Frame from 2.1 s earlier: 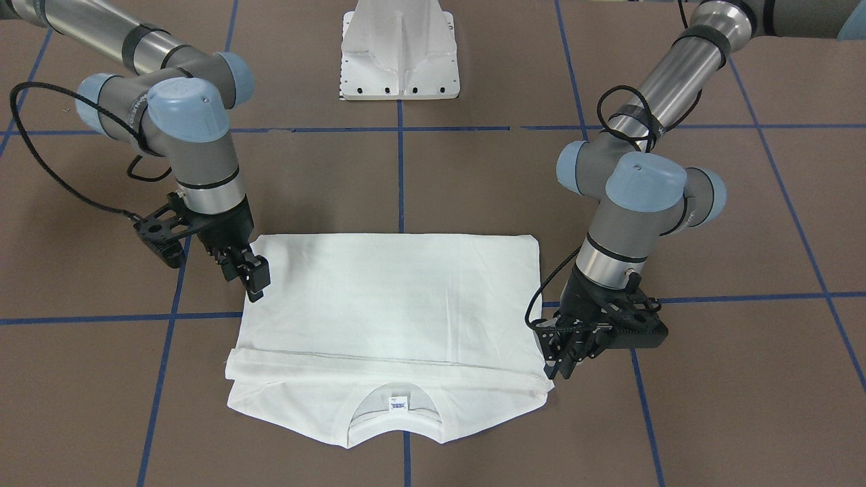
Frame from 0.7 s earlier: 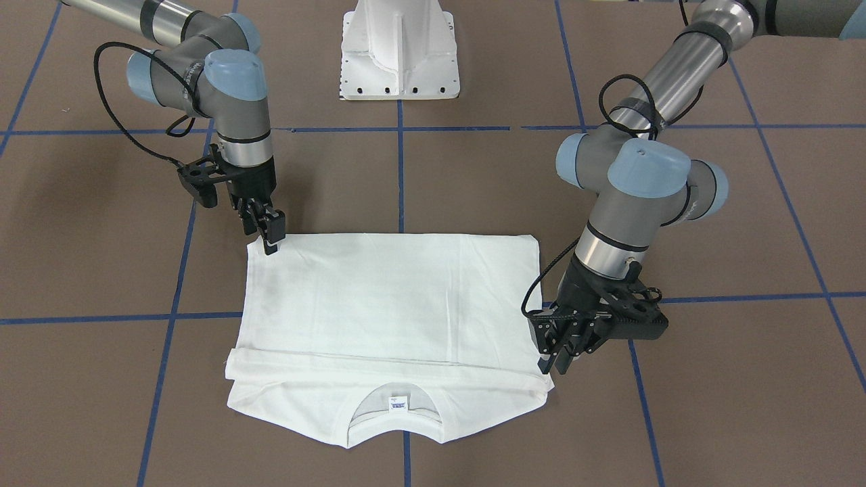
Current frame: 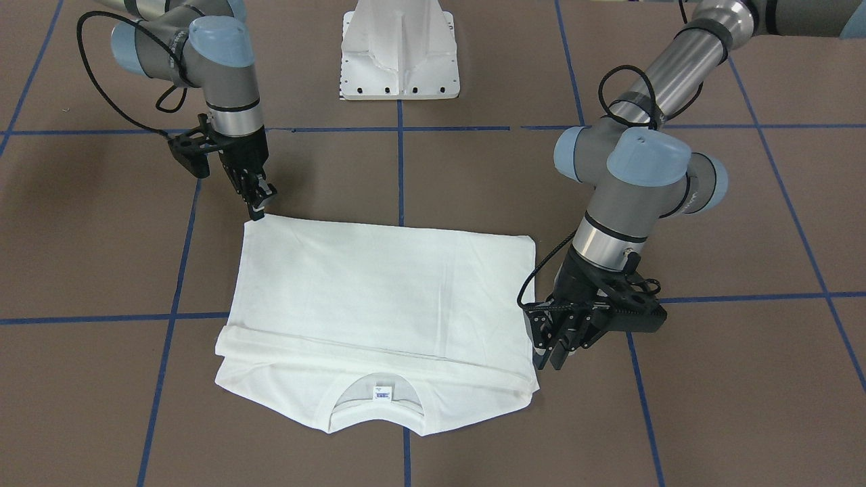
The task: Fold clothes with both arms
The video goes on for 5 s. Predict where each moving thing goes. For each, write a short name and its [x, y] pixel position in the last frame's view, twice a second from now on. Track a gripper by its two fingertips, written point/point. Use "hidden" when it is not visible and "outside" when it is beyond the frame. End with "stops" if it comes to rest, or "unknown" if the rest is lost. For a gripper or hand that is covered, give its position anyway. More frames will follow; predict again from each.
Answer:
white T-shirt: [383, 321] [361, 278] [339, 236] [323, 204] [323, 204] [323, 204] [323, 204] [323, 204] [323, 204] [331, 211] [365, 238]
robot's left gripper: [554, 367]/[538, 366] [549, 357]/[533, 356] [526, 325]/[511, 322] [527, 284]/[510, 281] [517, 232]/[491, 232] [489, 180]/[467, 185] [475, 178]/[454, 184] [469, 186]/[448, 193] [475, 195]/[455, 202] [468, 200]/[464, 201] [487, 222]/[486, 222]
robot's right gripper: [257, 224]/[257, 224] [268, 139]/[268, 139] [271, 74]/[269, 73] [280, 92]/[256, 77] [285, 144]/[246, 125] [274, 181]/[225, 170] [265, 192]/[210, 184] [261, 194]/[206, 186] [257, 197]/[202, 188] stops

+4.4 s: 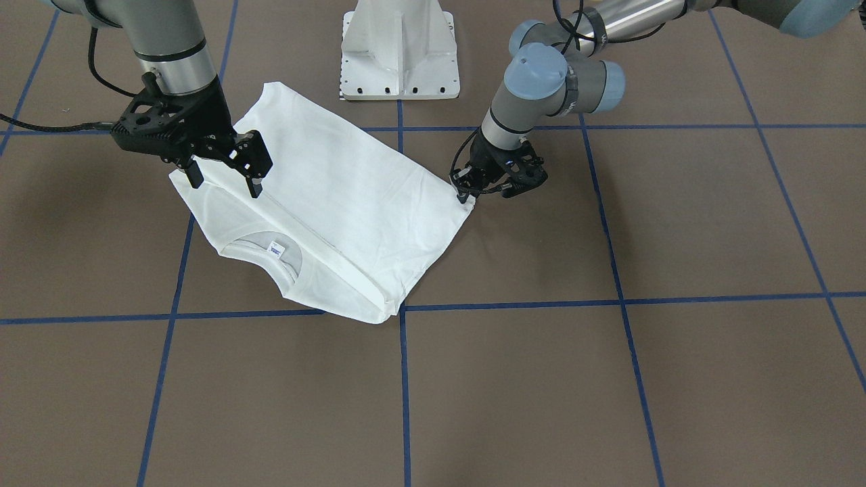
white T-shirt: [323, 204] [357, 232] [390, 259] [423, 287] [427, 293] stops
robot's left gripper: [469, 199]/[462, 201] [475, 210]/[475, 211] [537, 280]/[536, 280] [545, 377]/[544, 377] [541, 406]/[541, 406] [548, 414]/[541, 416] [612, 396]/[585, 400] [666, 370]/[638, 370] [680, 362]/[652, 362] [684, 359]/[655, 359] [687, 357]/[658, 358]
robot's right gripper: [255, 197]/[201, 188] [254, 198]/[199, 189] [253, 198]/[199, 189] [253, 198]/[199, 189] [257, 197]/[202, 189] [264, 196]/[210, 188] [312, 184]/[258, 180] [393, 171]/[341, 176] [420, 177]/[373, 188] [416, 184]/[373, 195] [412, 170]/[373, 182]

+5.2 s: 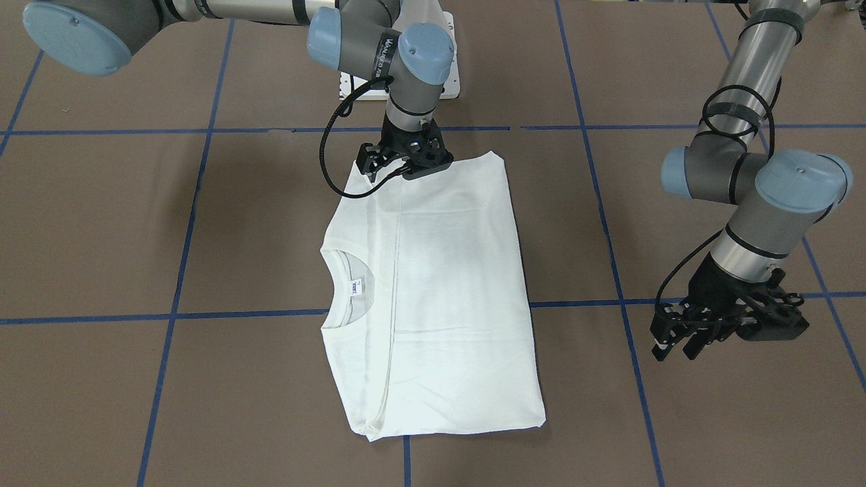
robot's right gripper: [411, 167]/[371, 179] [406, 163]/[368, 174] [404, 161]/[366, 172] [374, 161]/[335, 172] [323, 153]/[281, 164] [355, 152]/[314, 163] [405, 166]/[365, 174] [409, 170]/[370, 175] [396, 172]/[357, 177] [362, 169]/[321, 174] [319, 167]/[276, 171]

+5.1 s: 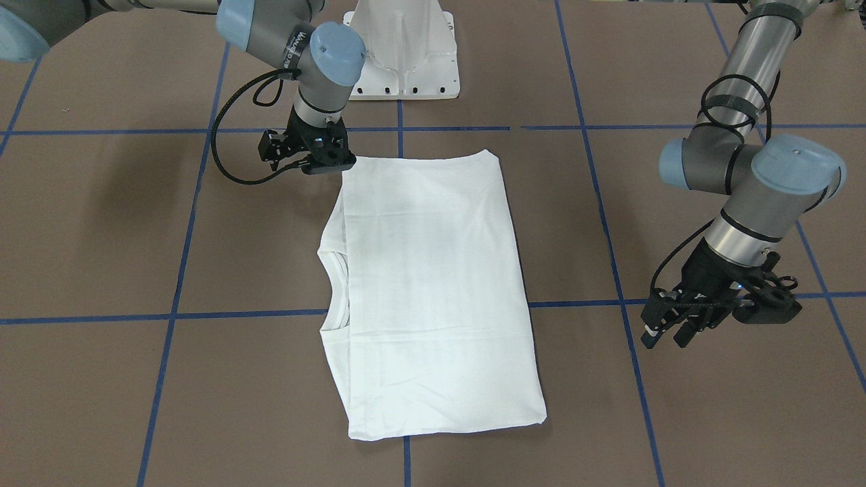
robot's left gripper: [677, 345]/[646, 346] [676, 341]/[645, 341] [670, 335]/[639, 334] [632, 313]/[600, 306] [603, 293]/[570, 280] [597, 286]/[564, 271] [601, 276]/[569, 261] stops
robot's right gripper: [318, 165]/[275, 170] [336, 172]/[289, 173] [368, 177]/[322, 170] [371, 183]/[335, 165] [353, 185]/[330, 161] [359, 168]/[337, 144] [364, 164]/[342, 141] [367, 174]/[344, 153] [371, 179]/[349, 159] [366, 181]/[349, 165] [358, 176]/[355, 174]

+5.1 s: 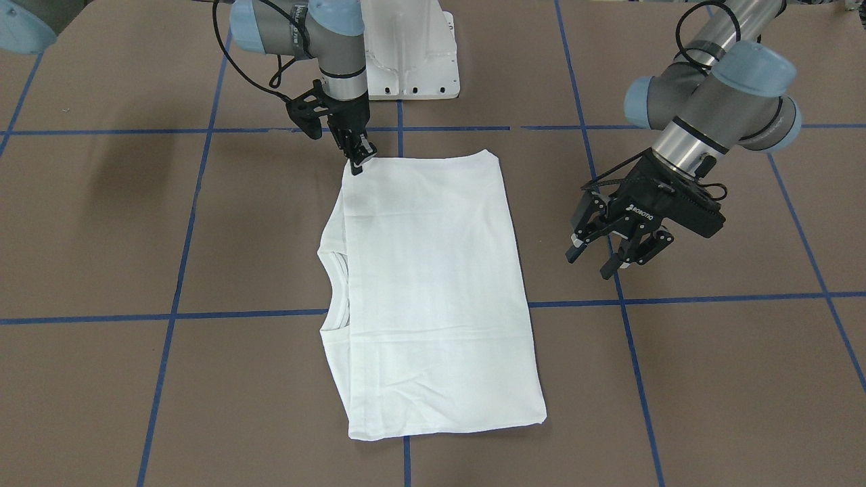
white T-shirt: [430, 299] [428, 296] [425, 292] [420, 286] [414, 277] [410, 272] [410, 272] [410, 272] [410, 272] [404, 257] [397, 239]
robot's left gripper: [601, 276]/[569, 260] [598, 276]/[565, 260] [556, 260]/[526, 246] [498, 206]/[473, 198] [487, 157]/[465, 157] [483, 135]/[462, 139] [483, 135]/[464, 139] [482, 138]/[468, 142] [478, 143]/[475, 143] [470, 132]/[469, 132] [456, 97]/[456, 97]
robot's right gripper: [357, 176]/[355, 175] [353, 167]/[351, 166] [350, 163]/[349, 162] [344, 160]/[343, 159] [343, 151]/[341, 149] [345, 147]/[343, 145] [345, 146]/[343, 145] [344, 147]/[343, 146] [345, 147]/[343, 146] [342, 146]/[340, 144] [327, 121]/[325, 119]

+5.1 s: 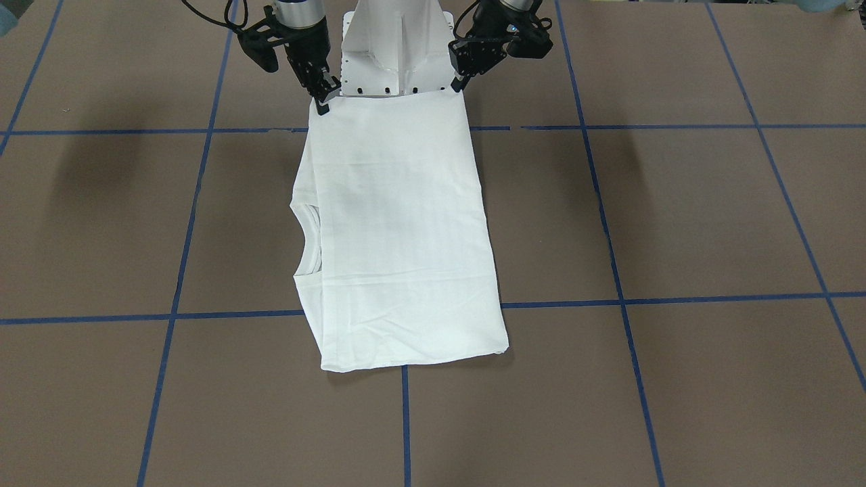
white T-shirt: [396, 237] [395, 247] [397, 260] [400, 274] [403, 289] [404, 296] stops
robot's left gripper: [455, 93]/[455, 93] [444, 115]/[443, 114] [462, 192]/[461, 192] [476, 270]/[475, 270] [491, 301]/[491, 301] [511, 324]/[505, 324] [571, 345]/[523, 342] [651, 342]/[596, 324] [731, 297]/[674, 274] [758, 253]/[703, 232] [845, 232]/[785, 214]
robot's right gripper: [325, 117]/[324, 116] [314, 138]/[313, 137] [312, 216]/[310, 214] [319, 284]/[317, 282] [336, 333]/[334, 331] [342, 359]/[332, 349] [272, 407]/[233, 374] [96, 409]/[47, 389] outside outside outside

